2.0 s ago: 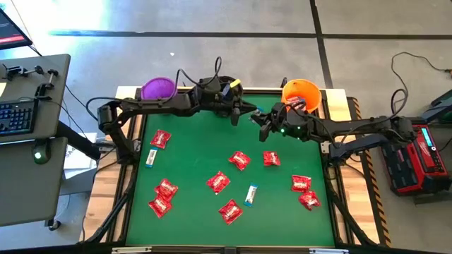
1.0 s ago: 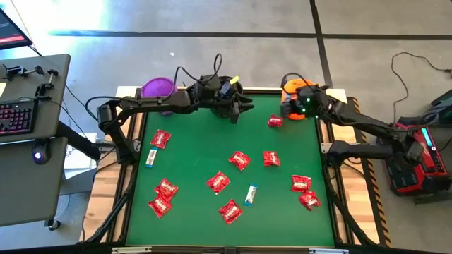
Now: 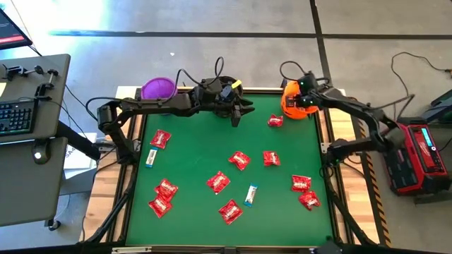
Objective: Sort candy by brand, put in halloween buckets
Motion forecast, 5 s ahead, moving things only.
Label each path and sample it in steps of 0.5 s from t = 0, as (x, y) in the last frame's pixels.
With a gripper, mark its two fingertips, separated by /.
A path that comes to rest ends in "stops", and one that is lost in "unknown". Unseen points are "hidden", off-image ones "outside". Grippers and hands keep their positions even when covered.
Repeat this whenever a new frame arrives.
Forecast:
robot's left gripper: (253, 104)/(254, 108) (252, 103)/(254, 108) (250, 108)/(251, 113) (240, 124)/(240, 124) (214, 135)/(214, 135) (186, 146)/(186, 146) (177, 161)/(177, 162) (167, 167)/(167, 167) (160, 175)/(160, 175) (159, 179)/(159, 179) (157, 178)/(161, 181)
robot's right gripper: (297, 102)/(297, 102) (294, 103)/(299, 103) (293, 92)/(299, 91) (274, 102)/(275, 102) (266, 114)/(266, 114) (260, 120)/(260, 120) (259, 123)/(259, 123) stops

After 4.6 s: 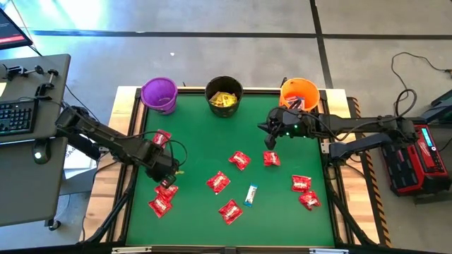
robot's left gripper: (159, 179)/(160, 180) (156, 178)/(162, 181) (154, 179)/(160, 184) (153, 182)/(159, 186) (150, 186)/(157, 190) (142, 175)/(150, 179) (148, 162)/(156, 165) (150, 157)/(157, 160) (149, 152)/(156, 155) (151, 151)/(158, 154) (156, 153)/(157, 153)

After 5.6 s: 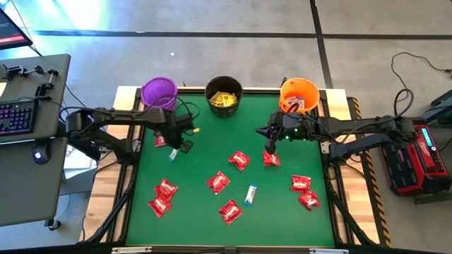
blue and white candy bar: (174, 152) (206, 143) (223, 123) (234, 112) (233, 120) (233, 122) (244, 110) (255, 97) (269, 87) (290, 92) (295, 97)
robot's left gripper: (178, 148)/(178, 148) (208, 138)/(208, 138) (226, 113)/(226, 113) (233, 107)/(233, 107) (230, 119)/(230, 119) (227, 121)/(227, 121) (227, 118)/(225, 120) (230, 111)/(228, 116) stops
robot's right gripper: (256, 131)/(256, 131) (256, 131)/(256, 131) (253, 129)/(254, 127) (244, 126)/(247, 118) (231, 133)/(230, 125) (227, 126)/(227, 125) (229, 126)/(229, 125) (236, 103)/(236, 103) (270, 88)/(271, 88) (300, 90)/(300, 90) (299, 93)/(301, 93)

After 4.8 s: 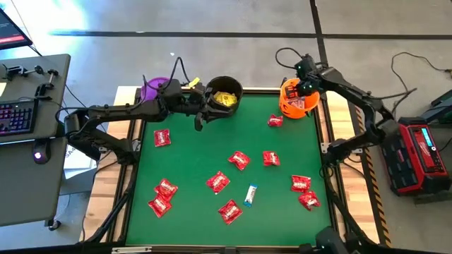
robot's left gripper: (230, 109)/(229, 113) (230, 109)/(229, 113) (230, 110)/(229, 114) (230, 109)/(230, 112) (229, 115)/(229, 115) (228, 126)/(228, 126) (227, 133)/(227, 133) stops
robot's right gripper: (300, 92)/(300, 92) (298, 94)/(304, 93) (292, 92)/(297, 90) (277, 108)/(277, 108) (268, 124)/(268, 124) (262, 146)/(262, 146) (255, 173)/(255, 173) (259, 187)/(265, 185) (260, 188)/(269, 187) (255, 191)/(265, 192) (254, 192)/(266, 194)

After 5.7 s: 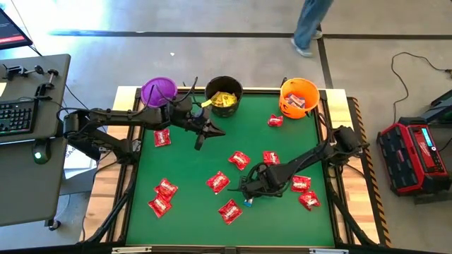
blue and white candy bar: (251, 195) (252, 192) (254, 189) (255, 188) (253, 188) (251, 188) stops
robot's left gripper: (225, 134)/(225, 134) (225, 134)/(225, 134) (226, 134)/(226, 134) (225, 133)/(225, 133) (225, 133)/(225, 133) (225, 133)/(225, 133) (224, 129)/(224, 129) (221, 119)/(221, 119) stops
robot's right gripper: (250, 189)/(260, 191) (253, 187)/(257, 187) (255, 182)/(255, 182) (255, 178)/(255, 178) (247, 181)/(256, 180) (249, 181)/(255, 180) (248, 179)/(248, 179) (248, 165)/(248, 165) (240, 175)/(240, 175) (243, 191)/(245, 190) (244, 199)/(251, 193)

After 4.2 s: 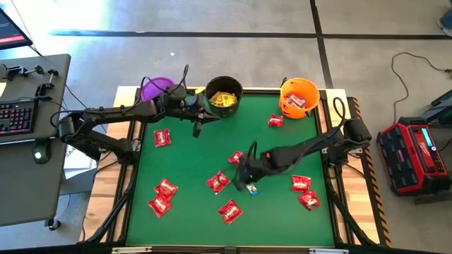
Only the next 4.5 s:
blue and white candy bar: (249, 186) (249, 186) (248, 185) (247, 185) (244, 188) (240, 191) stops
robot's right gripper: (241, 179)/(241, 179) (245, 198)/(250, 195) (246, 199)/(253, 192) (252, 194)/(259, 187) (249, 193)/(254, 188) (244, 199)/(244, 199) (240, 196)/(240, 196) (238, 205)/(245, 199) (244, 201)/(249, 198) (247, 197)/(247, 197)

